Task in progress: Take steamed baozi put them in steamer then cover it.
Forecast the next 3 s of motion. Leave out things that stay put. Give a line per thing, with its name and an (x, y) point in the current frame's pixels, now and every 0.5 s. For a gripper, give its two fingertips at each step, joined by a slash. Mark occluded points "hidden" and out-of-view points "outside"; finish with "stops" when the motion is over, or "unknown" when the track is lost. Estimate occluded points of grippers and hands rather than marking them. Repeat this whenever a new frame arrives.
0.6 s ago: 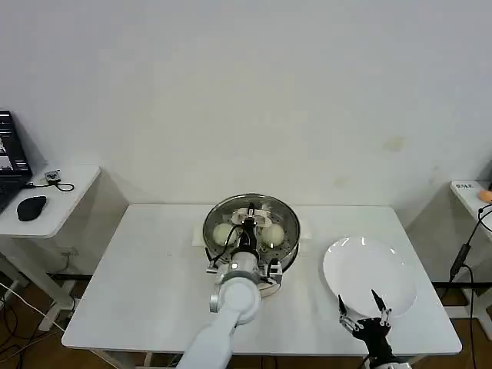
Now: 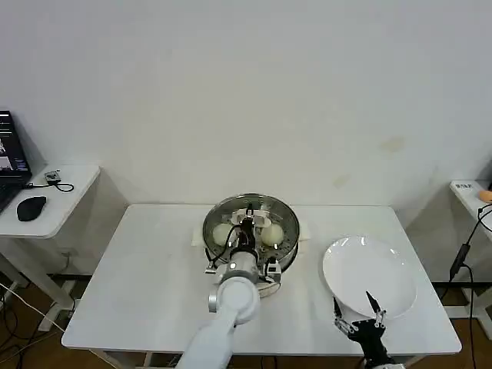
robot's left gripper: (257, 207)/(257, 207) (254, 199)/(256, 219) (253, 204)/(256, 224) (229, 209)/(240, 229) (137, 227)/(170, 236) (117, 271)/(149, 273) (118, 280)/(150, 280)
robot's right gripper: (337, 294)/(365, 289) (335, 295)/(362, 290) (333, 296)/(360, 290) (337, 299)/(364, 293) (343, 301)/(372, 294) (340, 302)/(368, 294) (332, 306)/(360, 297)

